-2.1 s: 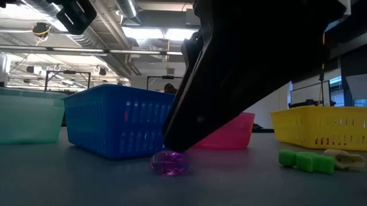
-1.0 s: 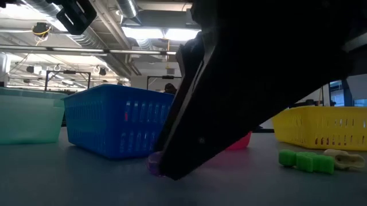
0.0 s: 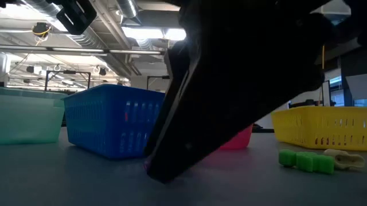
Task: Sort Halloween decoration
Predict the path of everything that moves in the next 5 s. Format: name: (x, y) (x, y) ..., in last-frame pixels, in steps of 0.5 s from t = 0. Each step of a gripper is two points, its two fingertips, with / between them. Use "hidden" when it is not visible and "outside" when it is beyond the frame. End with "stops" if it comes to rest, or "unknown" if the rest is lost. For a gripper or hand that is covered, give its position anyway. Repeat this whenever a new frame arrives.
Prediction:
purple translucent gem: (164, 165) (175, 168) (182, 170) (183, 171) (179, 142) hidden (123, 27) hidden hidden hidden hidden
robot's left gripper: outside outside outside outside outside outside outside outside outside outside (147, 17)/(148, 12)
robot's right gripper: (153, 176)/(150, 156) (159, 196)/(154, 174) (165, 192)/(163, 184) (164, 190)/(163, 185) (157, 166)/(156, 163) (129, 37)/(129, 44) (109, 14)/(110, 17) (115, 43)/(116, 45) (137, 53)/(137, 56) (214, 21)/(207, 22) (249, 36)/(244, 34)

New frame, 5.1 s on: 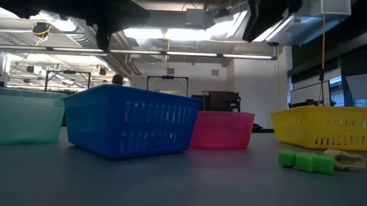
robot's left gripper: (149, 20)/(149, 15) (150, 23)/(151, 20) (150, 26)/(150, 22) stops
robot's right gripper: (247, 41)/(244, 39) (234, 65)/(235, 65) (231, 89)/(231, 88) (227, 116)/(227, 113) (225, 125)/(229, 124) (225, 133)/(230, 131) (227, 134)/(232, 132) (225, 134)/(230, 133) (227, 140)/(231, 138) (228, 140)/(230, 139) (218, 128)/(220, 128)

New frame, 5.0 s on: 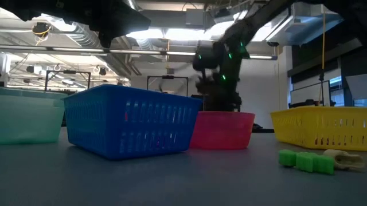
small dark toy: hidden (195, 88) (196, 85) (196, 82) (197, 79) (197, 91) (202, 143) stops
robot's left gripper: (150, 26)/(150, 23) (150, 26)/(150, 23) (150, 23)/(150, 19) (150, 23)/(150, 19) (150, 23)/(150, 19) (149, 22)/(149, 19) (146, 17)/(146, 13) (146, 17)/(146, 13) (145, 23)/(144, 19) stops
robot's right gripper: (218, 128)/(220, 128) (191, 89)/(192, 91) (194, 71)/(193, 74) (203, 83)/(202, 85) (193, 80)/(193, 82) (192, 79)/(191, 81) (183, 74)/(183, 80) (198, 48)/(191, 66) (303, 9)/(268, 42) outside outside

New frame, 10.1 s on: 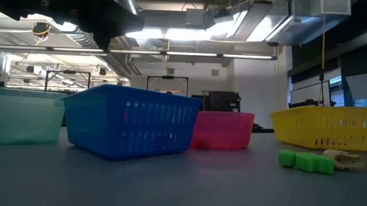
purple toy spider: hidden (298, 43) (300, 41) (311, 68) (314, 87) hidden hidden hidden hidden hidden hidden
robot's left gripper: (144, 28)/(143, 24) (144, 27)/(143, 24) (144, 16)/(143, 11) stops
robot's right gripper: outside (327, 46)/(327, 46) (310, 46)/(310, 46) (318, 67)/(318, 67) (318, 84)/(314, 80) (320, 72)/(313, 68) (323, 20)/(307, 37) (354, 54)/(322, 67) (338, 103)/(313, 105) (338, 144)/(311, 139) (338, 150)/(314, 143)

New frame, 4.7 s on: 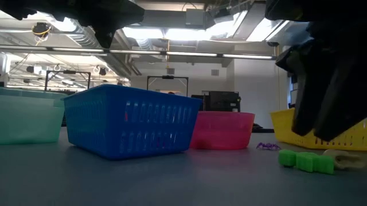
beige toy skull: (344, 160) (344, 160) (344, 160) (345, 160) (249, 53) (235, 85) (221, 117) (210, 142) stops
robot's left gripper: (144, 18)/(143, 13) (144, 18)/(143, 13) (144, 19)/(143, 14) (144, 19)/(143, 14) (146, 5)/outside outside outside outside outside outside outside
robot's right gripper: (324, 142)/(302, 137) (339, 164)/(314, 154) (350, 187)/(325, 174) (348, 185)/(334, 178) (254, 67)/(247, 67) (194, 76)/(193, 75) (195, 83)/(193, 84) (202, 77)/(199, 75) (224, 89)/(221, 87) (230, 115)/(229, 112) (227, 124)/(226, 120)

